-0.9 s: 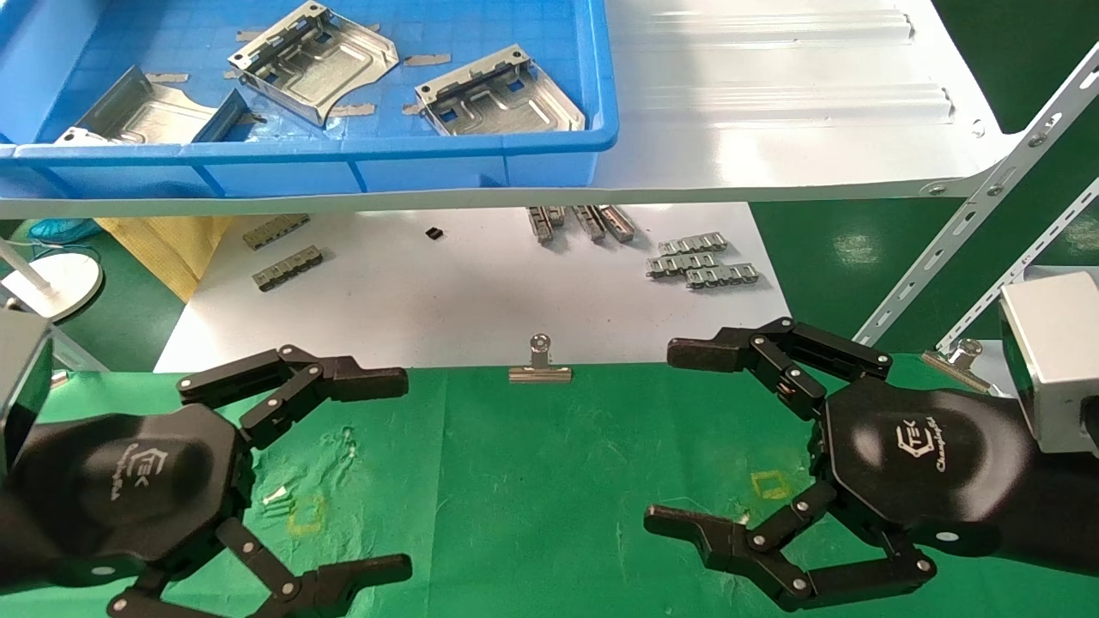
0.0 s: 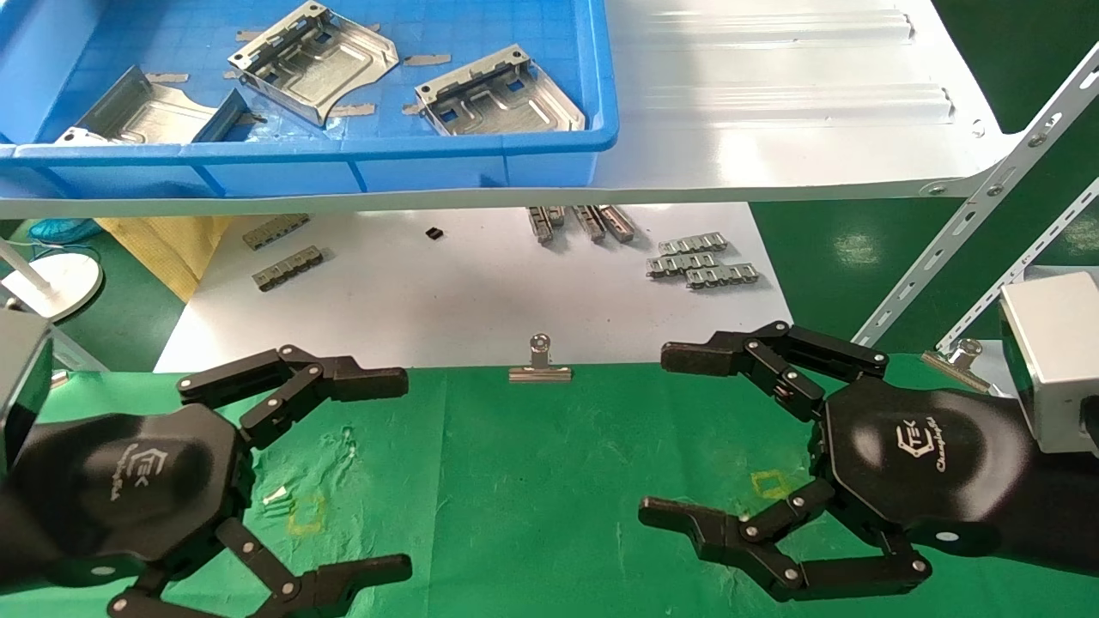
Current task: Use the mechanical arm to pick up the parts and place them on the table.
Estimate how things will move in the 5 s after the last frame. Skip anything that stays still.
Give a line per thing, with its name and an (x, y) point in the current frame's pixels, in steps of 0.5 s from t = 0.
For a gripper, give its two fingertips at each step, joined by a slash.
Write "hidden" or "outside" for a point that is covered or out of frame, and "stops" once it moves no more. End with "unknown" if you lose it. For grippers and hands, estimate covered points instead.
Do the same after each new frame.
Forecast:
silver sheet-metal bracket: (314, 64) (314, 64) (314, 64) (314, 64) (314, 64) (314, 64) (314, 64) (316, 64) (323, 64) (365, 57) (383, 180)
robot's left gripper: (401, 542)/(399, 393) (401, 542)/(399, 393) (401, 542)/(399, 393) (401, 525)/(398, 375) (399, 151)/(360, 58) (349, 14)/outside (323, 41)/outside (310, 38)/(263, 6) (298, 22)/(277, 7) outside (380, 127)/(378, 110)
robot's right gripper: (652, 508)/(664, 351) (637, 477)/(647, 369) (629, 439)/(633, 399) (629, 422)/(629, 414) (629, 422)/(629, 414) (629, 422)/(629, 414) (629, 422)/(629, 414) (628, 428)/(630, 409) (631, 456)/(638, 385) (645, 496)/(657, 358) (655, 514)/(667, 348)

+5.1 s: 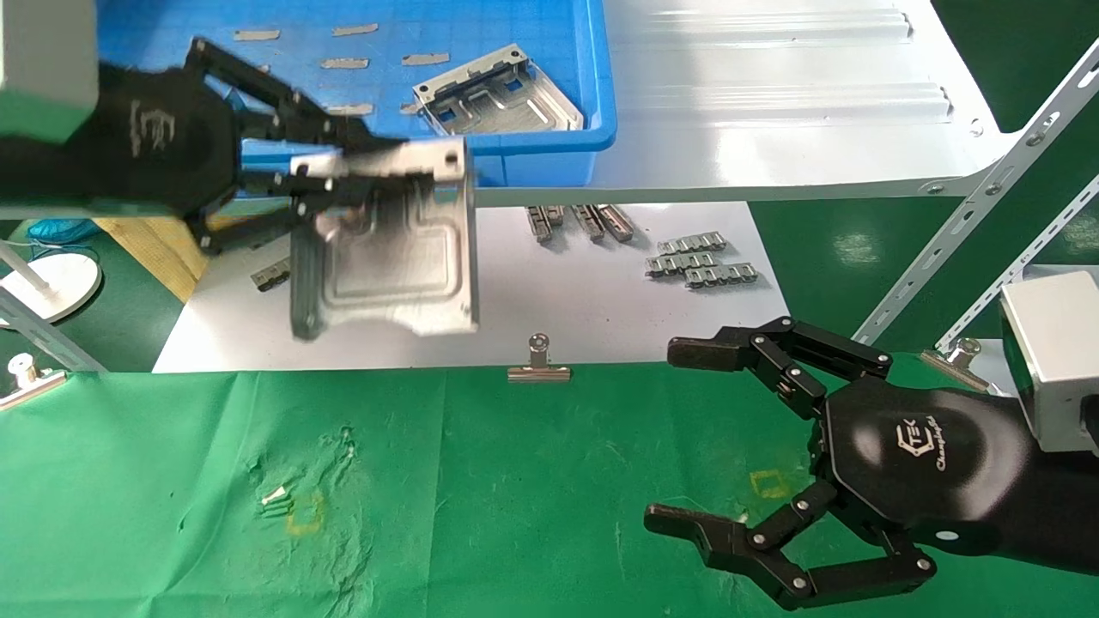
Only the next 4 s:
silver sheet-metal bracket: (383, 237) (312, 479) (298, 505) stops
robot's left gripper: (376, 222)/(376, 206) (330, 437)/(334, 425) (313, 458)/(315, 446) (325, 450)/(327, 426) (326, 462)/(325, 405) (349, 471)/(346, 389) (382, 473)/(374, 378) (399, 481)/(391, 373) (403, 517)/(398, 383)

